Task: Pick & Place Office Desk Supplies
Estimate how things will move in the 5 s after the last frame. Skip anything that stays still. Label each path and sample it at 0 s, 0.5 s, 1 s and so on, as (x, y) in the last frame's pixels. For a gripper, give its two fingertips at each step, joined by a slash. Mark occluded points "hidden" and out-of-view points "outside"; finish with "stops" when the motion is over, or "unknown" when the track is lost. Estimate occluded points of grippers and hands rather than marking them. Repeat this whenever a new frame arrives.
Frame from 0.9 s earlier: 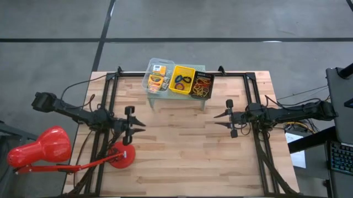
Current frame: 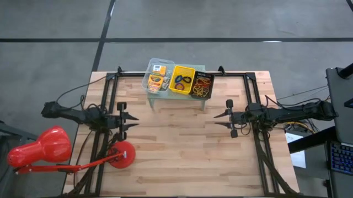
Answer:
robot's right gripper: (214, 123)/(213, 118) (214, 123)/(213, 118) (214, 123)/(213, 118) (214, 123)/(213, 118) (214, 123)/(213, 118) (214, 123)/(214, 118) (218, 124)/(217, 120) (221, 126)/(220, 122) (221, 125)/(220, 120) (226, 119)/(225, 115) (226, 126)/(224, 122)

